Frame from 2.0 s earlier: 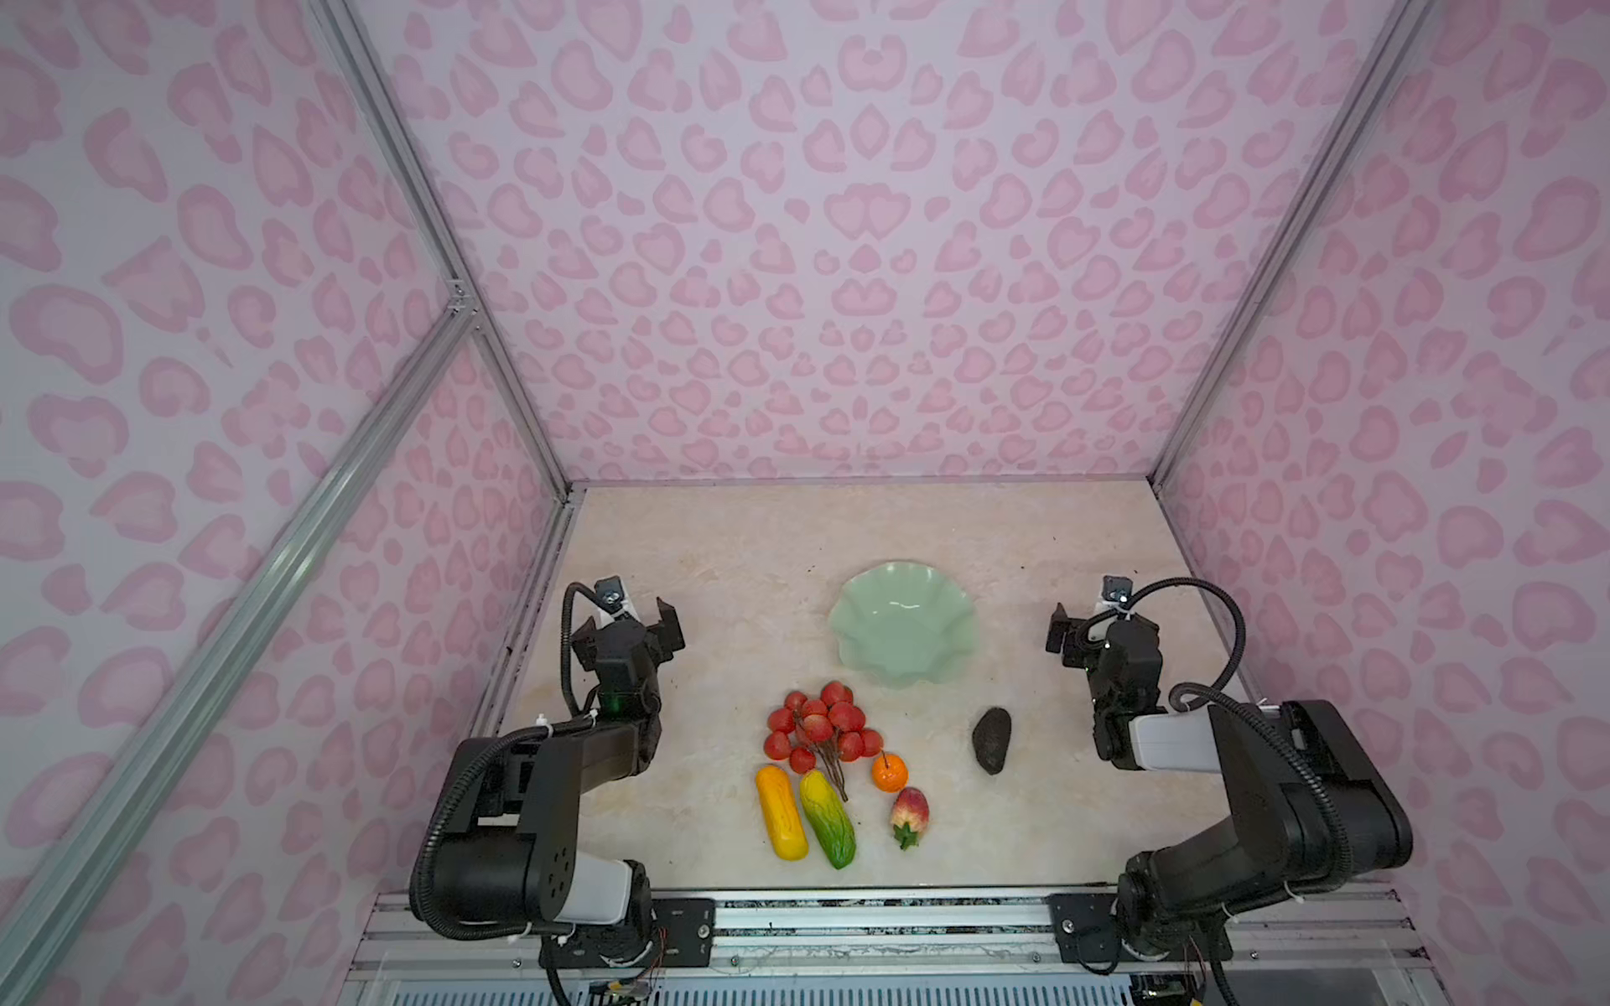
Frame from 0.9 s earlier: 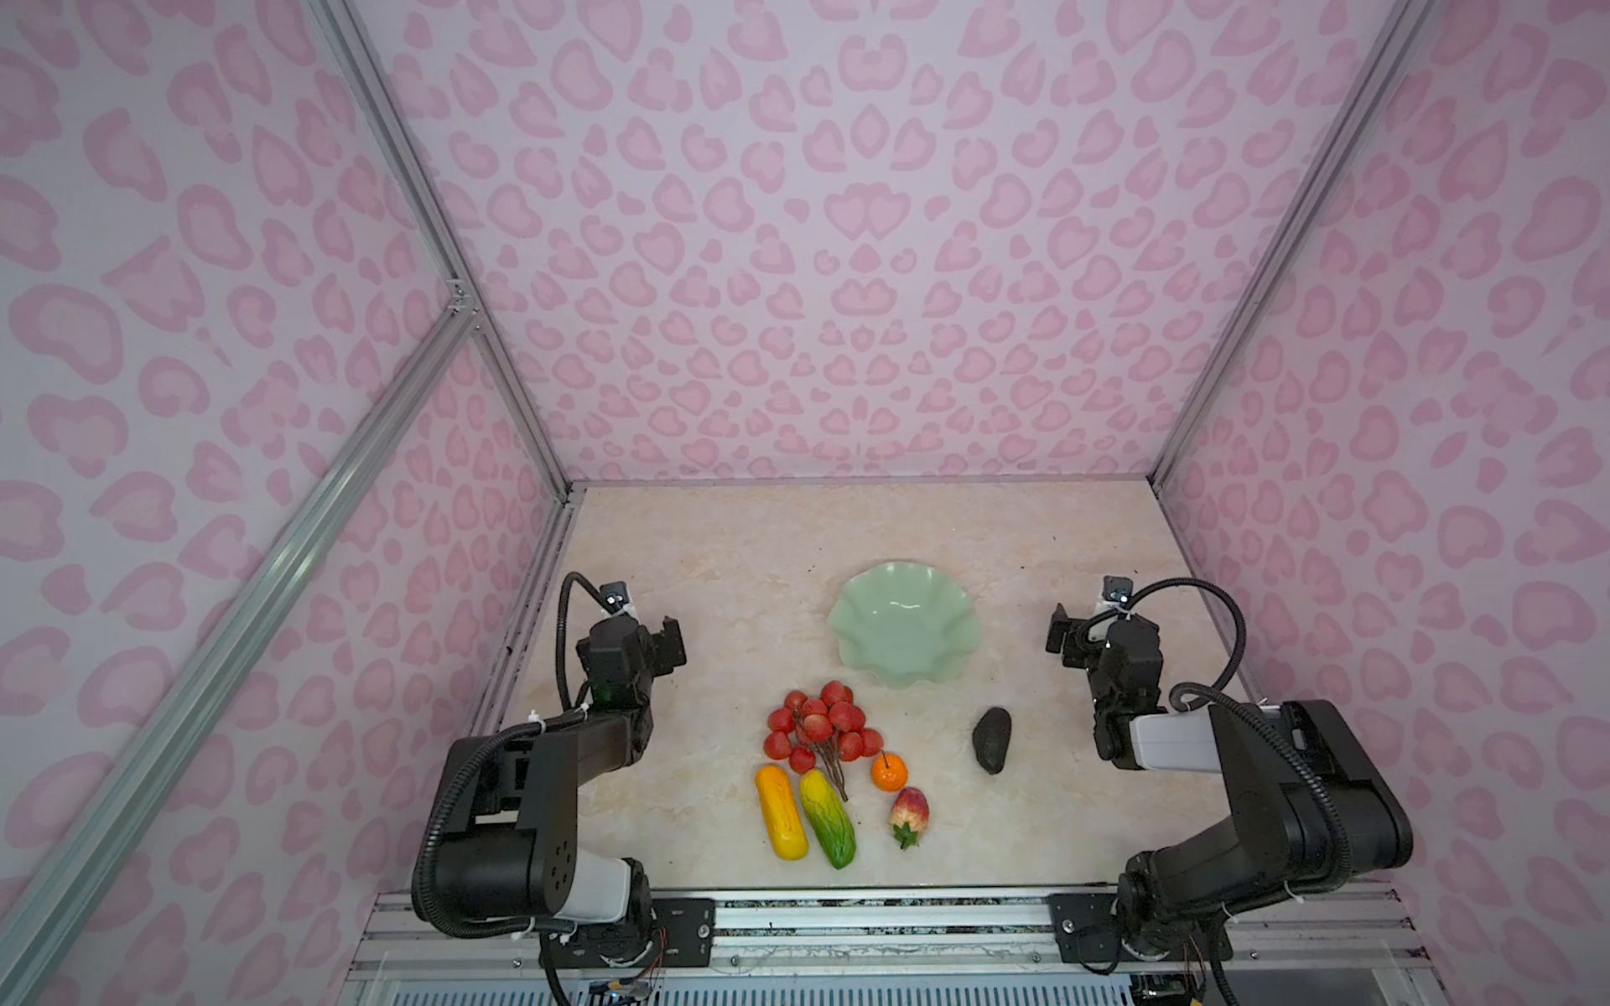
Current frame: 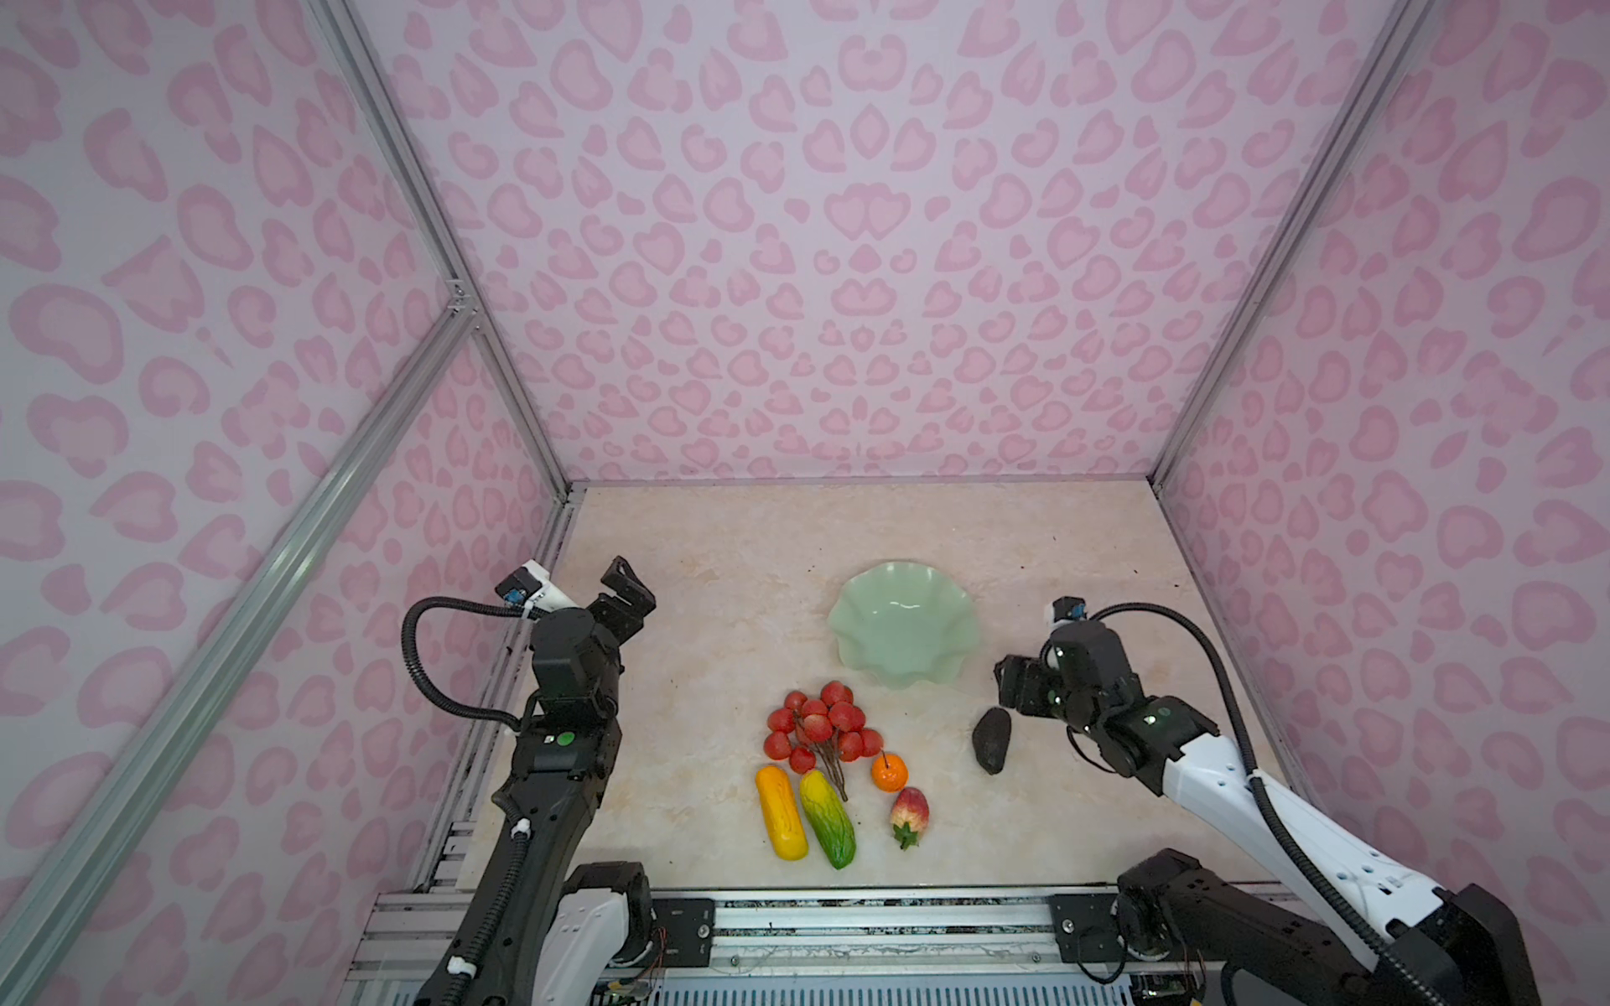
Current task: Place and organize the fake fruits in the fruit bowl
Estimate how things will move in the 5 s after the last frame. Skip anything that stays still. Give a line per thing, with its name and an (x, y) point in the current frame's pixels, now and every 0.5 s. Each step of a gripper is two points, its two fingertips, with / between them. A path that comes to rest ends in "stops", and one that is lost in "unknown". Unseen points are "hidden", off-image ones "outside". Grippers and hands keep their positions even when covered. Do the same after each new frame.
dark avocado: (991, 739) (991, 739) (996, 697) (912, 625) (899, 619) stops
yellow squash: (780, 810) (780, 810) (780, 810) (780, 810) (780, 810) (780, 810) (780, 810) (780, 810) (782, 767) (820, 631) (855, 621)
robot's left gripper: (571, 602)/(623, 561) (588, 610)/(639, 571) (599, 618)/(650, 580) (628, 639)/(672, 605) (688, 700)/(727, 676) (723, 762)/(761, 746) (744, 805)/(785, 793) (763, 795)/(793, 788) (764, 751)/(789, 746) (808, 610)/(836, 614) (846, 601)/(873, 607)
robot's right gripper: (997, 669)/(1051, 675) (973, 729)/(1016, 737) (983, 678)/(1005, 681) (902, 613)/(923, 611) (881, 620)/(917, 615) (909, 574)/(962, 575) (935, 588)/(992, 593) (941, 592)/(997, 597) (949, 593)/(1005, 600) (977, 598)/(1035, 607) (1001, 607)/(1060, 618)

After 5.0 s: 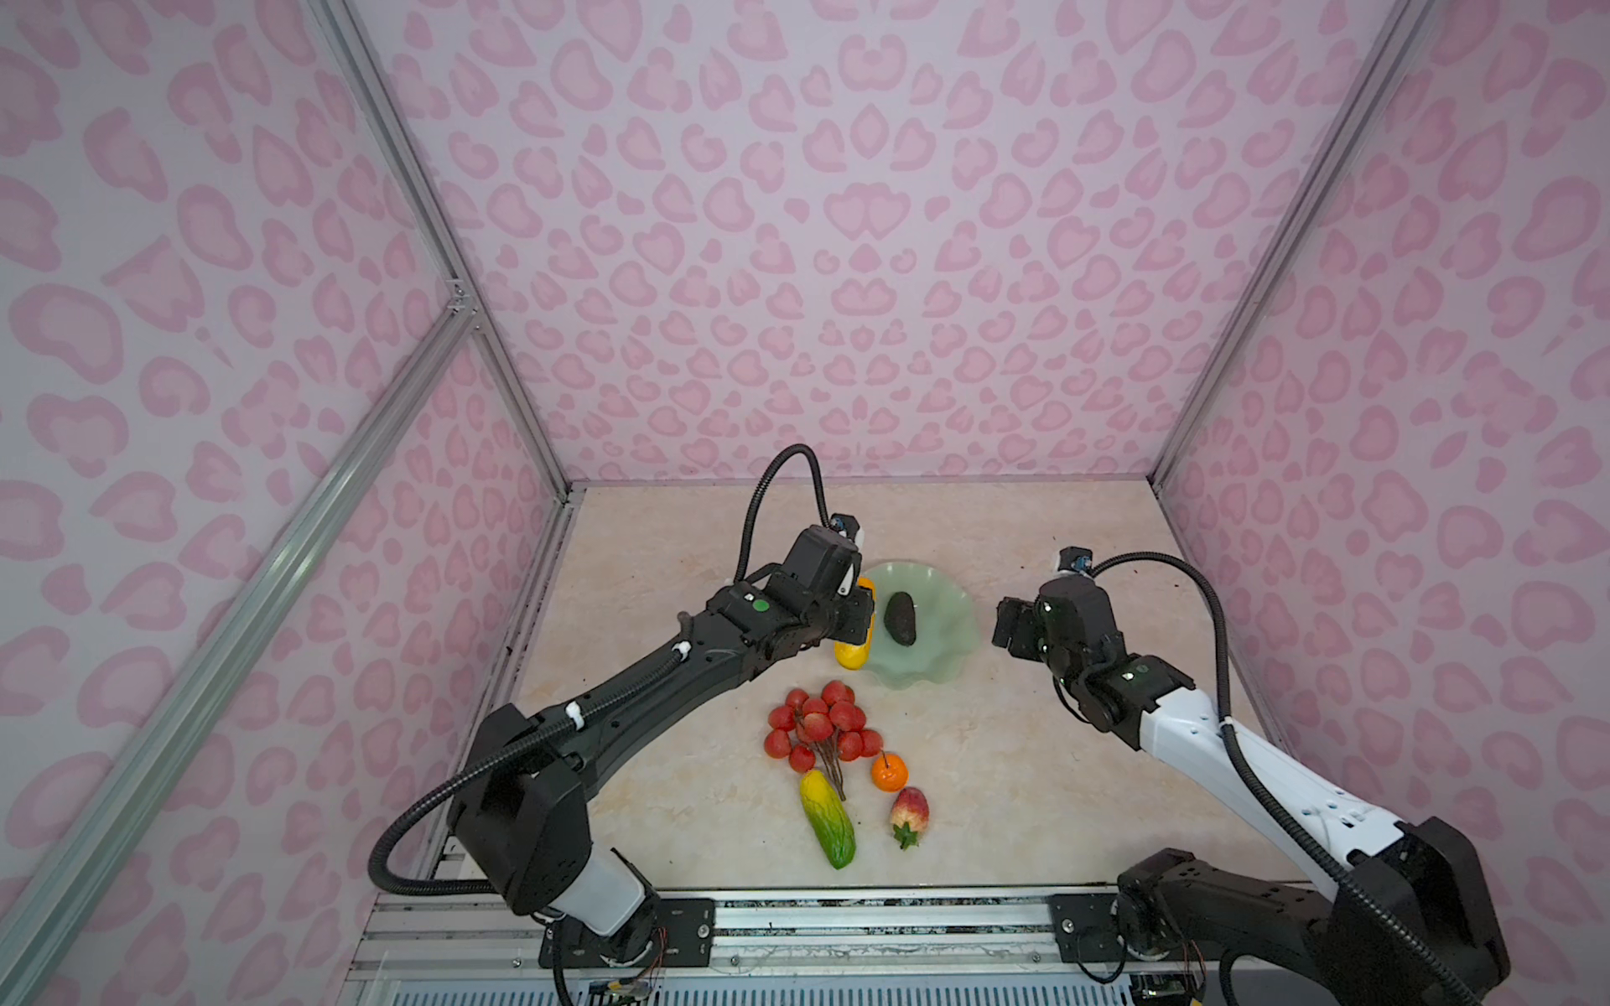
small orange: (888, 770) (888, 770) (888, 770) (888, 770) hidden hidden hidden hidden (933, 626) stops
robot's left gripper: (846, 601)/(873, 607) (863, 594)/(887, 600) (863, 595)/(897, 601) (797, 519)/(849, 522) (668, 607)/(727, 588) (654, 642)/(710, 616) (666, 641)/(719, 615) (699, 665)/(746, 647) (750, 744)/(790, 741) (773, 811)/(818, 817) (803, 812)/(847, 821)
robot's right gripper: (1001, 607)/(1060, 618) (1003, 617)/(1062, 629) (997, 622)/(1055, 633) (908, 694)/(959, 677) (859, 771)/(899, 747) (876, 768)/(897, 757) (924, 692)/(942, 687) (937, 605)/(955, 603) (911, 602)/(950, 597) (942, 577)/(1001, 578) (951, 588)/(1011, 590)

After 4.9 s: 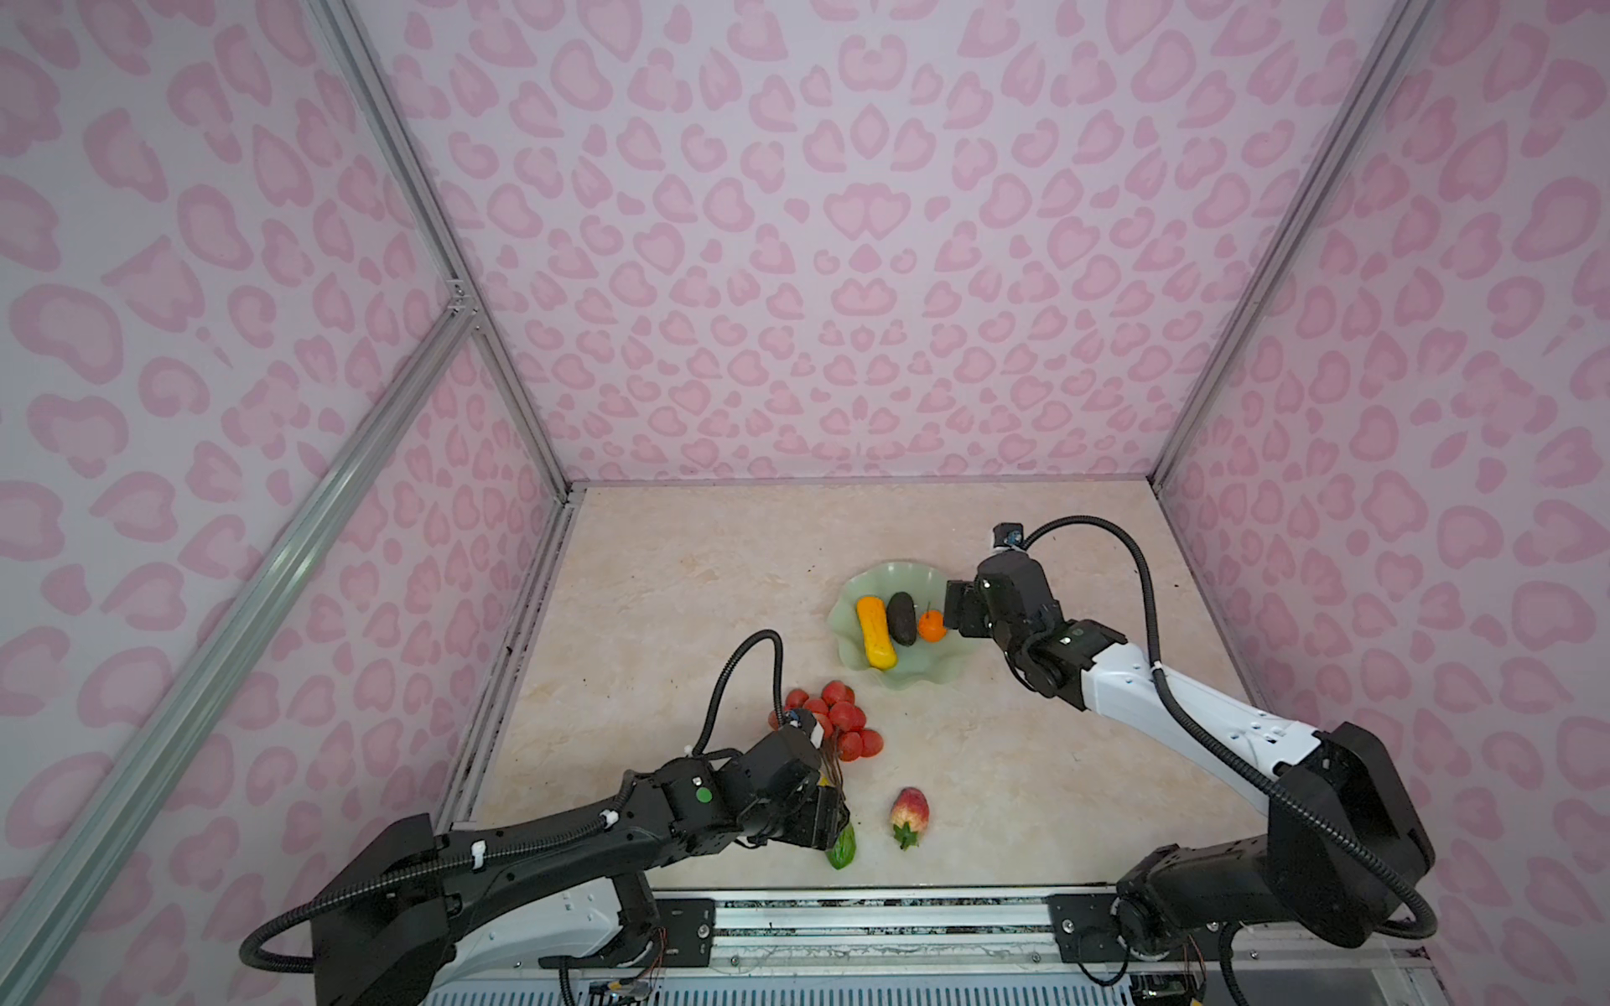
green-yellow cucumber: (828, 817) (835, 807) (825, 729) (893, 643) (919, 628) (921, 647) stops
red strawberry with green leaves: (908, 815) (908, 815) (908, 815) (908, 815) (908, 815) (908, 815) (908, 815) hidden hidden (923, 624) hidden
robot's left gripper: (801, 809)/(847, 818) (819, 816)/(840, 821) (812, 742)/(832, 748) (889, 628)/(907, 638) (905, 633)/(921, 644) (895, 614)/(935, 640) (798, 543)/(860, 556) (659, 612)/(719, 584) (658, 618)/(717, 588) (670, 624)/(727, 600) (677, 628)/(735, 607)
robot's right gripper: (950, 588)/(1009, 590) (954, 590)/(1013, 592) (957, 591)/(1016, 594) (984, 612)/(1045, 619) (1010, 619)/(1071, 630) (1010, 621)/(1070, 631) (933, 711)/(985, 701) (882, 820)/(926, 802) (882, 775)/(903, 769) (906, 595)/(928, 594) (902, 579)/(928, 577)

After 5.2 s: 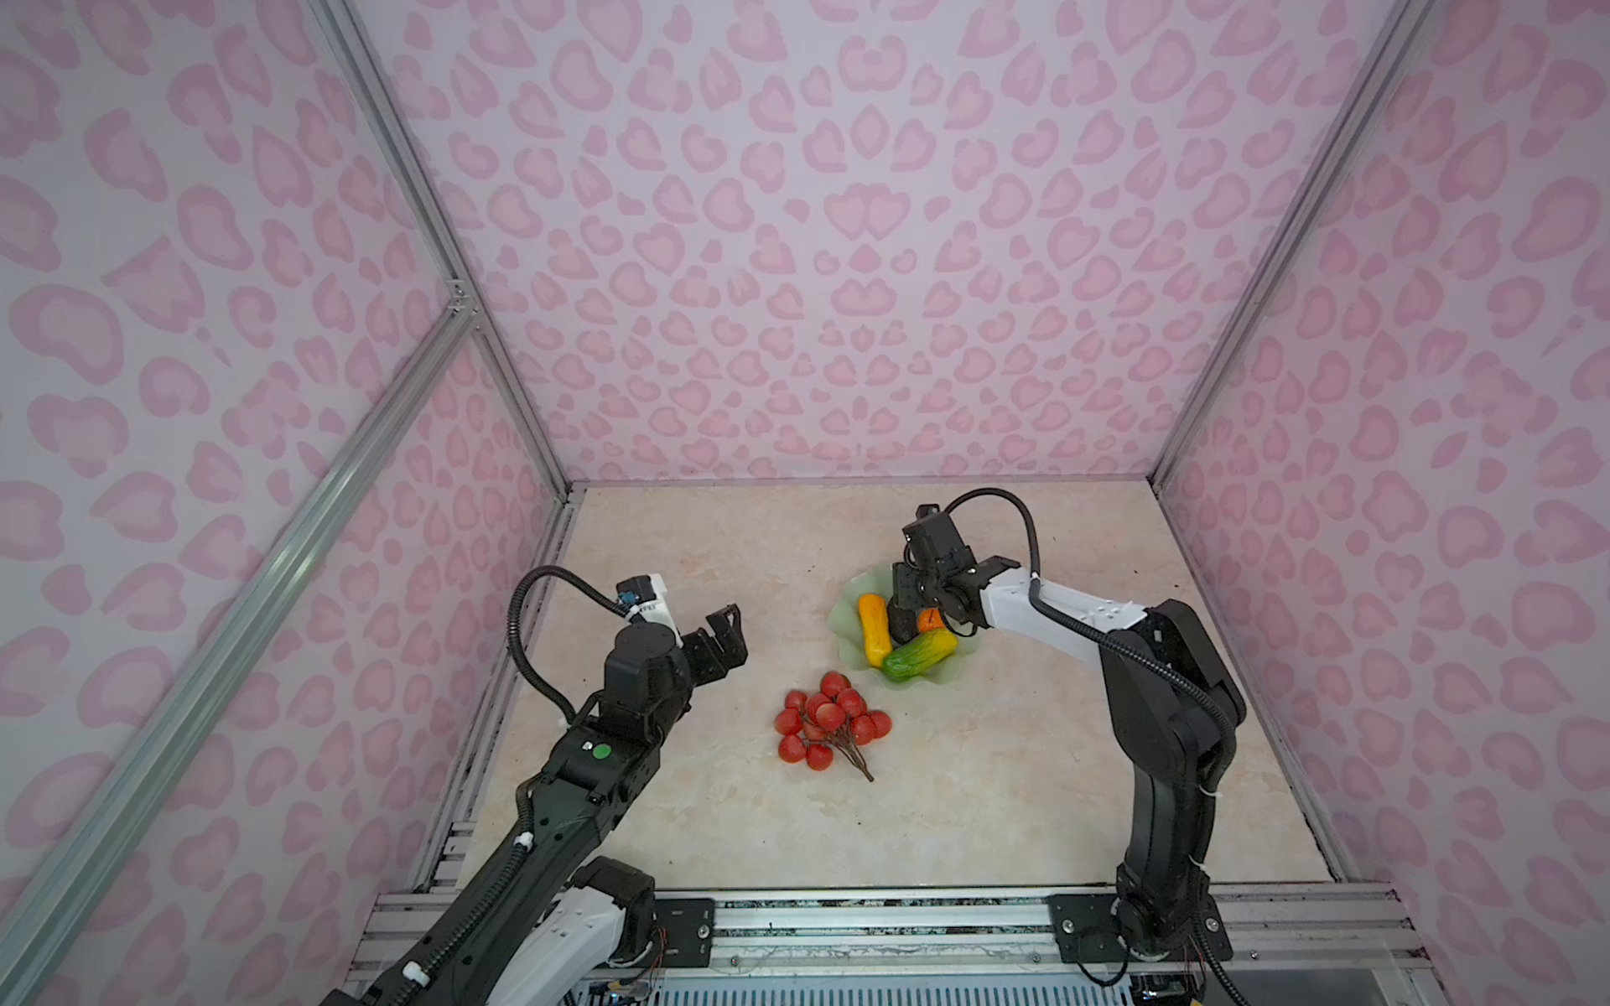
bunch of red lychees: (830, 722) (830, 722) (830, 722) (825, 718) (812, 676) (850, 579) (899, 600) stops
robot's left gripper: (679, 628)/(736, 608) (678, 628)/(736, 609) (675, 629)/(733, 610) (671, 634)/(730, 615) (693, 623)/(751, 616) (708, 615)/(764, 617) (716, 607)/(773, 608) (661, 604)/(730, 594) (591, 637)/(657, 618) (604, 617)/(666, 604) (601, 627)/(663, 612)
robot's right gripper: (898, 580)/(936, 578) (895, 621)/(931, 612) (846, 775)/(875, 759) (844, 768)/(852, 764) (825, 703)/(828, 701) (872, 604)/(876, 603) (905, 635)/(926, 630) (934, 605)/(997, 595) (1067, 636)/(1137, 646) (1058, 619)/(1124, 625) (1062, 608)/(1128, 615)

